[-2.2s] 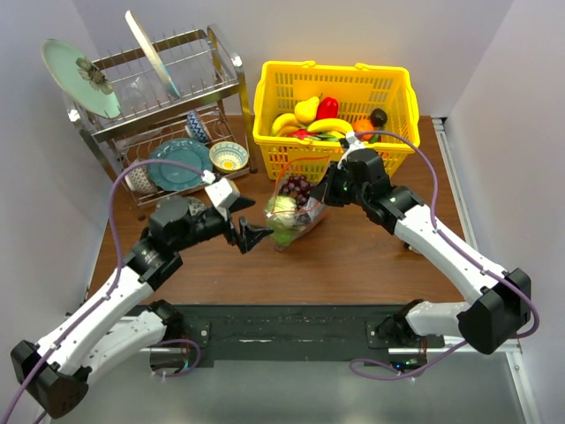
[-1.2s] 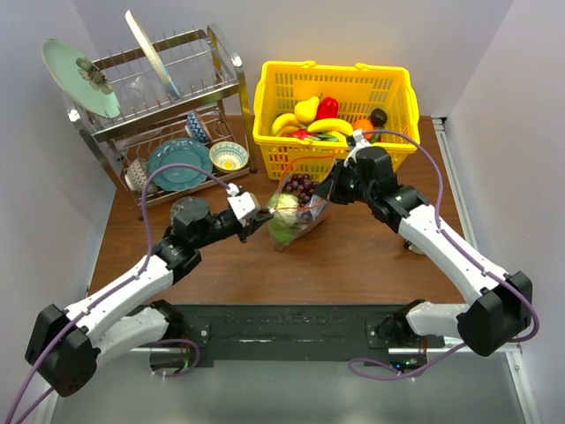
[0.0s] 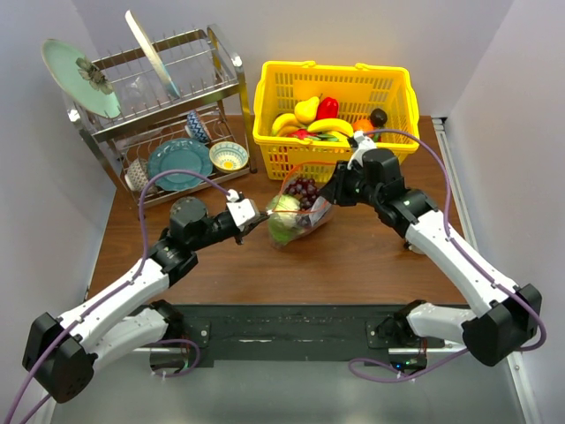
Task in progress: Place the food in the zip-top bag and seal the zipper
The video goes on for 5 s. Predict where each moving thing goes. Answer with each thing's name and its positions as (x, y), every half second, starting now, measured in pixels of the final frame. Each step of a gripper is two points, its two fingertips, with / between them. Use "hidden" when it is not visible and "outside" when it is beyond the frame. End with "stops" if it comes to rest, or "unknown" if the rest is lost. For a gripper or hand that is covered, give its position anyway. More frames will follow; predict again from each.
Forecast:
clear zip-top bag of food: (298, 207) (302, 214) (301, 242) (303, 242) (302, 243) (301, 242) (300, 242) (299, 242) (299, 241) (298, 238) (297, 235)
robot's left gripper: (269, 215)/(269, 215) (268, 215)/(268, 215) (268, 216)/(268, 216) (269, 215)/(269, 215) (271, 213)/(271, 213) (271, 215)/(271, 215) (269, 208)/(269, 208) (250, 185)/(254, 190) (259, 208)/(265, 236) (279, 215)/(280, 226) (275, 215)/(275, 215)
robot's right gripper: (321, 191)/(325, 191) (312, 185)/(322, 177) (279, 218)/(281, 200) (270, 225)/(273, 210) (266, 225)/(269, 213) (272, 218)/(272, 217) (278, 220)/(278, 219) (291, 234)/(291, 233) (286, 232)/(286, 231) (285, 232)/(285, 232) (287, 228)/(288, 227)

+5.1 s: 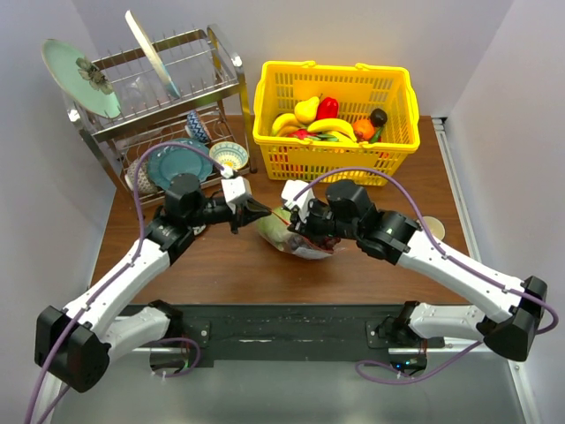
clear zip-top bag of food: (297, 234) (300, 241) (300, 242) (299, 240) (298, 238) (293, 235) (284, 231) (280, 216) (275, 207) (271, 205) (270, 205)
robot's left gripper: (270, 210)/(270, 210) (246, 180)/(246, 180) (251, 179)/(259, 196) (288, 205)/(287, 232) (290, 229)/(290, 229) (274, 209)/(274, 209) (267, 202)/(267, 202) (263, 195)/(263, 195) (259, 170)/(259, 170) (248, 149)/(267, 166) (217, 171)/(246, 186)
robot's right gripper: (289, 227)/(289, 226) (304, 233)/(304, 232) (308, 240)/(309, 239) (300, 236)/(301, 235) (298, 235)/(299, 234) (305, 234)/(305, 233) (320, 239)/(321, 238) (323, 247)/(333, 234) (307, 238)/(327, 218) (313, 222)/(344, 209) (314, 216)/(347, 209)

